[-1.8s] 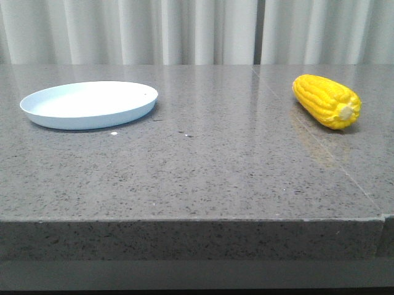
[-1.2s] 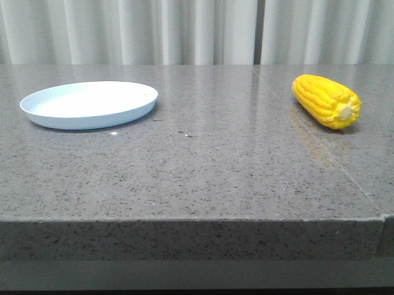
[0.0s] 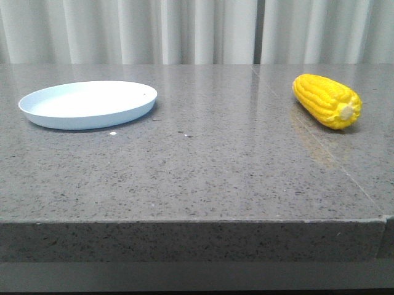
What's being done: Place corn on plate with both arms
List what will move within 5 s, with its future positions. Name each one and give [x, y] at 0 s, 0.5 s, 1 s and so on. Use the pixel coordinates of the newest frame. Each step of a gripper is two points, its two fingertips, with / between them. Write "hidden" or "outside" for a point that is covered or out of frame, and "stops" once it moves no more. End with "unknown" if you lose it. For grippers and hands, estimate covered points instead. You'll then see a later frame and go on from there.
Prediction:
light blue plate: [89, 104] [89, 104] [89, 104] [89, 104] [89, 104] [89, 104] [90, 105] [118, 72] [167, 36] [179, 67] [190, 99]
left gripper: outside outside outside outside outside [40, 85]/[5, 84] [45, 109]/[21, 108] [66, 69]/[56, 66] [106, 22]/[97, 20] outside outside

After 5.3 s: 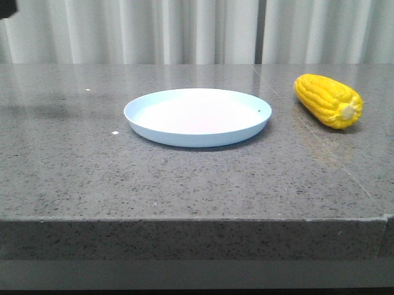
yellow corn cob: [328, 101] [328, 101] [328, 101] [328, 101] [328, 101] [328, 101] [328, 101] [328, 102] [329, 99] [303, 68] [237, 43]
right gripper: outside outside outside outside outside outside outside [334, 49]/[377, 51] [306, 96]/[352, 95] [283, 73]/[319, 65] [216, 50]/[251, 41]

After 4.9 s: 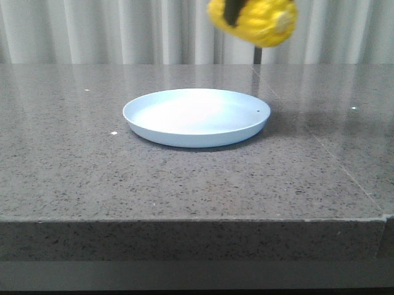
yellow corn cob: [252, 18] [208, 94] [208, 103] stops
right gripper: [231, 25]/[266, 17] [182, 104]/[226, 95] [174, 114]/[230, 107] outside outside outside outside outside outside outside outside

